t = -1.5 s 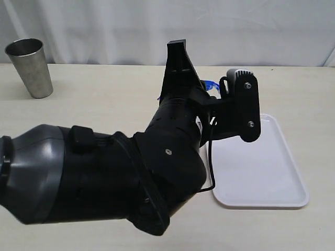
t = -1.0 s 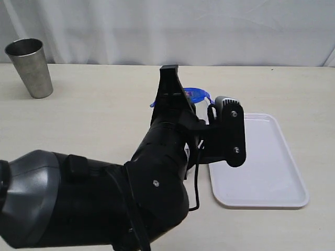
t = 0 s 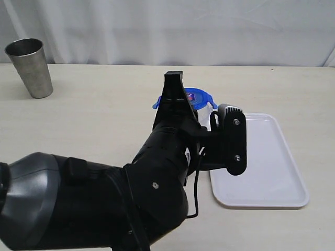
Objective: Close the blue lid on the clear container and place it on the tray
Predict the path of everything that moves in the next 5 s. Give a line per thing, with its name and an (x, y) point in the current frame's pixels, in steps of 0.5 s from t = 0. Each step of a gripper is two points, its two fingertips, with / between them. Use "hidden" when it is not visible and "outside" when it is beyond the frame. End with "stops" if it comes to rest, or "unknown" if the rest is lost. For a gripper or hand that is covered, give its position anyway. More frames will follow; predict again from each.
robot's left gripper: (188, 110)/(188, 112) (193, 115)/(193, 117) (185, 120)/(185, 122) (190, 117)/(190, 119) (188, 117)/(188, 119) (191, 123)/(191, 125) (191, 123)/(191, 125) (189, 124)/(189, 126) (187, 120)/(188, 133) (173, 109)/(176, 142) (143, 85)/(151, 115)

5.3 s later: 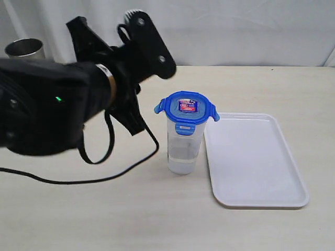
robot's left gripper: (118, 64)/(127, 78) (123, 58)/(123, 58) (132, 114)/(137, 133) (147, 122)/(158, 154) (157, 121)/(168, 153) (164, 126)/(171, 163) (172, 120)/(184, 157) (181, 125)/(191, 165) (184, 119)/(197, 159) (183, 118)/(197, 158) (186, 124)/(198, 166)

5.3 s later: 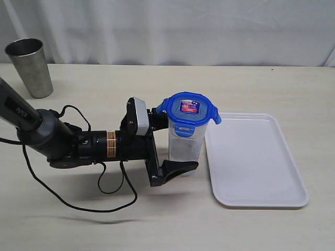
clear container with blue lid: (187, 133) (187, 133) (187, 133) (187, 133) (181, 129) (170, 124) (170, 126) (169, 128) (169, 128) (168, 127) (166, 122)
robot's left gripper: (186, 124)/(198, 165) (185, 121)/(199, 159) (195, 120)/(211, 159) (195, 126)/(207, 153) (193, 129)/(205, 154) (177, 117)/(188, 140) (180, 123)/(188, 149) (180, 123)/(189, 149) (180, 122)/(189, 149) (176, 122)/(186, 148) (173, 117)/(184, 141)
robot's right gripper: outside outside outside outside outside outside outside outside outside (226, 78)/(243, 89) (180, 92)/(197, 102)

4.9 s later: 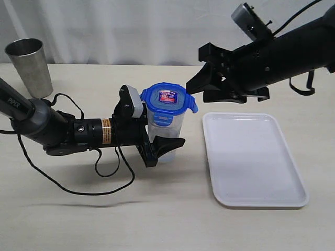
clear container with blue lid: (166, 122) (165, 121) (164, 120) (160, 118) (161, 118) (165, 120) (166, 119) (166, 119) (166, 119) (164, 120) (162, 118)
robot's right gripper: (184, 89)/(202, 99) (177, 96)/(194, 106) (176, 102)/(189, 109) (170, 103)/(181, 112) (164, 104)/(176, 112) (175, 106)/(194, 110) (189, 115)/(215, 112) (191, 67)/(214, 54) (161, 108)/(174, 80) (167, 124)/(175, 97) (160, 125)/(165, 98)

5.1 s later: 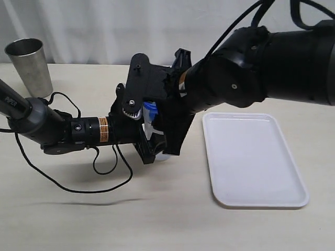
clear container with blue lid: (161, 118) (160, 118) (159, 117) (159, 117) (159, 116) (160, 116) (164, 118) (168, 124) (168, 132) (167, 135) (167, 135)
robot's left gripper: (171, 116)/(182, 140) (169, 115)/(182, 137) (168, 114)/(181, 136) (170, 115)/(182, 138) (170, 115)/(182, 138) (168, 114)/(180, 136) (168, 114)/(180, 136) (171, 116)/(178, 144) (177, 125)/(177, 159) stops
robot's right gripper: (154, 126)/(158, 98) (155, 126)/(158, 101) (155, 126)/(157, 102) (155, 123)/(161, 102) (161, 124)/(168, 102) (160, 124)/(164, 103) (162, 123)/(164, 102) (173, 121)/(183, 97) (174, 119)/(185, 102) (175, 135)/(184, 118) (172, 140)/(180, 125)

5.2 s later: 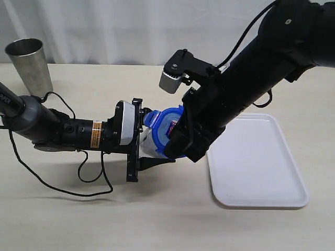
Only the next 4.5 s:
clear container with blue lid: (167, 135) (168, 135) (168, 136) (164, 140) (158, 150) (166, 130) (164, 123) (163, 117) (162, 115) (161, 114)
robot's left gripper: (176, 125)/(175, 159) (176, 125)/(176, 160) (176, 126)/(176, 161) (177, 129)/(175, 163) (175, 131)/(171, 167) (173, 123)/(175, 156) (171, 119)/(176, 149) (172, 115)/(178, 144) (160, 110)/(171, 134) (162, 116)/(171, 141)
robot's right gripper: (164, 155)/(171, 139) (189, 110)/(198, 94) (184, 125)/(190, 111) (172, 131)/(177, 119) (161, 144)/(166, 135) (187, 118)/(194, 108) (190, 117)/(199, 109) (201, 127)/(211, 120) (161, 87)/(173, 84) (179, 102)/(181, 101)

